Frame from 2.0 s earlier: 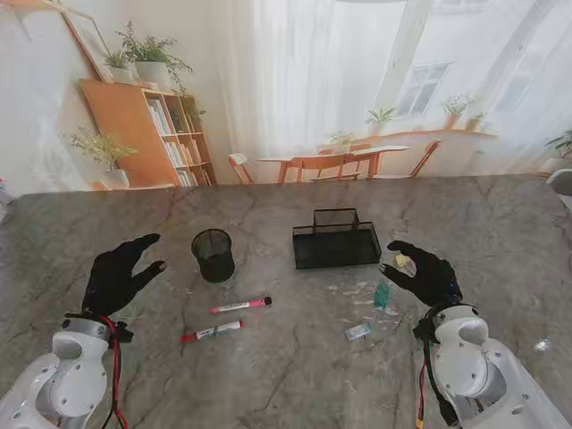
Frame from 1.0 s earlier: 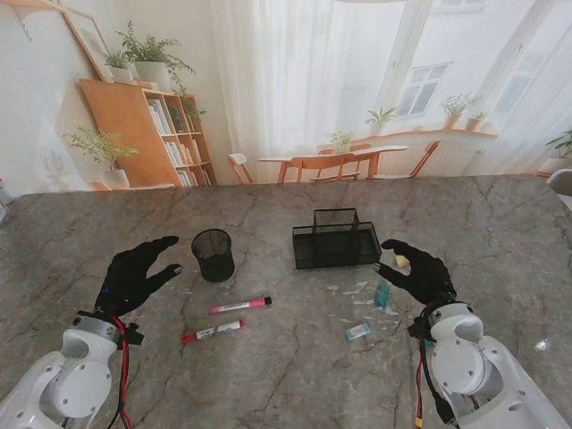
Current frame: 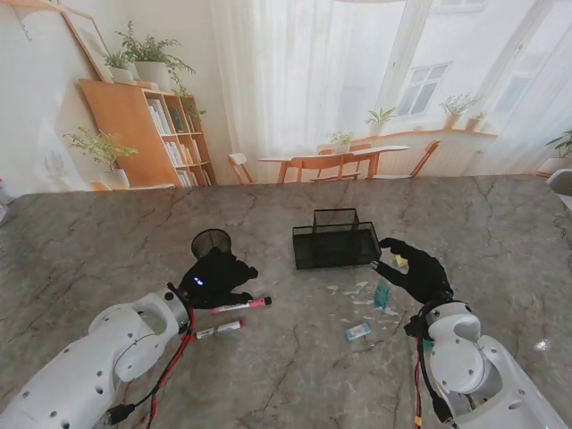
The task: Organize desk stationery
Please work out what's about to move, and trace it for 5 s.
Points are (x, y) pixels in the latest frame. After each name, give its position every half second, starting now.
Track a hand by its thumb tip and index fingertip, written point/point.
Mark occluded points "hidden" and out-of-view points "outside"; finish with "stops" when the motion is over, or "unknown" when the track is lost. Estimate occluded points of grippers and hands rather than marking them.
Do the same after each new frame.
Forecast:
pink marker with black cap: (241, 306) (241, 306) (241, 305) (241, 304) (241, 302) (238, 292) (236, 264) (231, 230) (224, 223) (221, 231) (227, 245)
left robot hand: (250, 298)/(256, 273) (255, 309)/(261, 284) (255, 309)/(261, 288) (254, 304)/(263, 288) (255, 303)/(261, 286) (250, 294)/(256, 277) (248, 265)/(248, 250) (241, 230)/(236, 215) (230, 222)/(226, 207) (224, 228)/(221, 214) (223, 234)/(222, 219)
right robot hand: (373, 264)/(380, 244) (373, 262)/(380, 242) (373, 261)/(380, 241) (377, 259)/(384, 239) (384, 257)/(392, 239) stops

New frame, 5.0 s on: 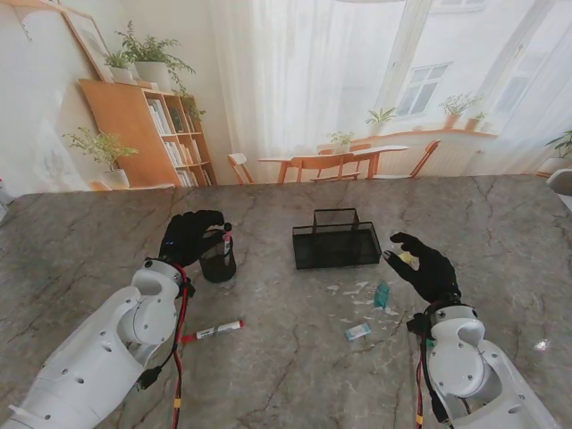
pink marker with black cap: (227, 245) (228, 246) (227, 250) (222, 255) (215, 258) (204, 257) (203, 246) (209, 252) stops
red and white marker: (213, 332) (213, 332) (213, 332) (213, 332) (213, 332) (213, 332) (214, 334) (219, 331) (224, 329) (227, 332) (228, 316)
left robot hand: (223, 234)/(222, 219) (228, 237)/(221, 199) (239, 248)/(238, 200) (243, 304)/(252, 262) (242, 339)/(253, 305) (223, 345)/(230, 315) (229, 341)/(234, 323) (235, 334)/(241, 318) (239, 331)/(245, 315) (240, 335)/(249, 318) (240, 318)/(247, 301)

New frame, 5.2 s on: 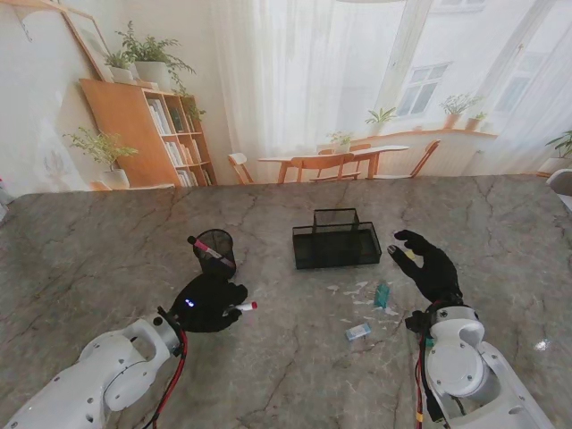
red and white marker: (228, 310) (227, 277) (225, 242) (224, 215) (223, 223) (222, 225) (221, 225) (219, 228) (223, 245) hidden hidden
left robot hand: (240, 312)/(246, 294) (237, 276)/(238, 260) (234, 239)/(231, 224) (231, 210)/(224, 197) (230, 217)/(223, 204) (228, 219)/(223, 206) (224, 219)/(221, 206) (219, 222)/(217, 208) (223, 223)/(217, 197) (240, 229)/(235, 192) (259, 237)/(257, 190)
right robot hand: (390, 248)/(396, 235) (390, 248)/(396, 235) (390, 248)/(396, 235) (389, 248)/(395, 235) (387, 248)/(392, 236) (386, 248)/(392, 235) (386, 248)/(391, 235) (386, 247)/(391, 235) (387, 247)/(391, 234) (382, 247)/(386, 233) (374, 248)/(379, 232)

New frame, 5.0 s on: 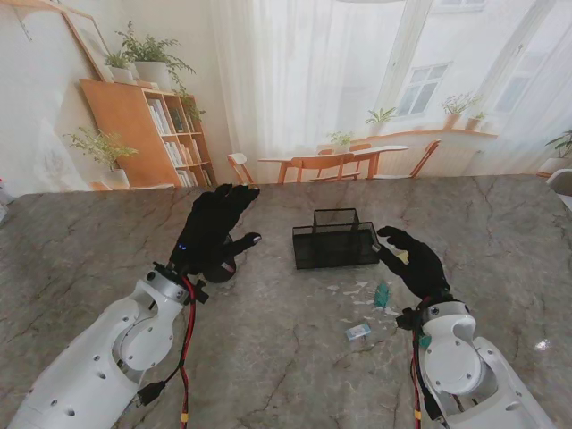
light blue eraser: (358, 332) (358, 332) (358, 332) (358, 332) (358, 332) (358, 332) (356, 329) (354, 328) (350, 324) (346, 319) (345, 316)
left robot hand: (259, 237)/(257, 190) (268, 263)/(273, 225) (256, 266)/(262, 231) (251, 263)/(255, 229) (249, 262)/(252, 228) (246, 262)/(248, 227) (243, 260)/(245, 226) (240, 259)/(242, 225) (237, 257)/(239, 224) stops
right robot hand: (374, 248)/(379, 232) (345, 274)/(345, 248) (342, 321)/(332, 287) (359, 337)/(342, 305) (359, 338)/(340, 309) (358, 338)/(339, 312) (357, 335)/(337, 312) (355, 334)/(335, 312) (352, 330)/(331, 306) (347, 325)/(326, 300) (347, 322)/(325, 299)

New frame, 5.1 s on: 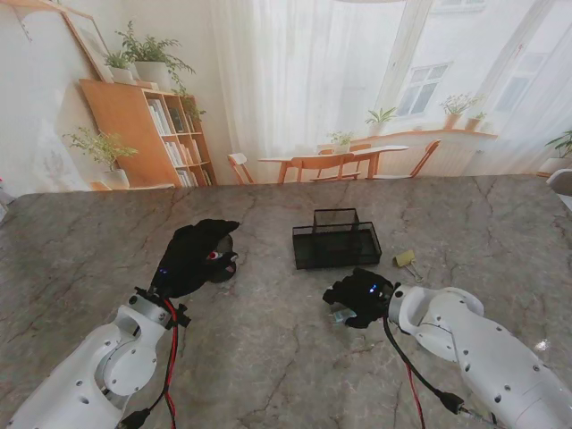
light blue eraser: (345, 315) (348, 317) (347, 320) (346, 322) (344, 323) (344, 322) (345, 321) (347, 312) (356, 291) (381, 257) (385, 234)
left robot hand: (236, 256)/(238, 224) (235, 256)/(237, 224) (233, 256)/(235, 224) (230, 255)/(233, 224) stops
right robot hand: (347, 322)/(325, 298) (349, 322)/(331, 302) (348, 325)/(330, 305) (345, 327)/(327, 309) (343, 327)/(324, 311) (342, 326)/(326, 315) (342, 326)/(332, 322) (343, 318)/(335, 317) (351, 295)/(343, 294) (378, 261)/(369, 260) (383, 239)/(375, 238)

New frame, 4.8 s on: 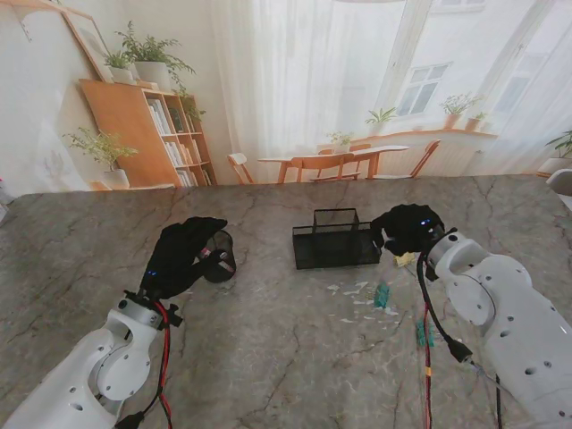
light blue eraser: (389, 240) (381, 227) (373, 228) (370, 234) (367, 242) stops
right robot hand: (386, 245)/(378, 245) (379, 232)/(372, 231) (374, 231)/(366, 230) (371, 230)/(365, 226) (364, 226)/(361, 216) (362, 225)/(362, 201) (388, 288)/(381, 248) (405, 322)/(396, 276) (418, 344)/(409, 296) (420, 345)/(410, 302) (421, 345)/(411, 307)

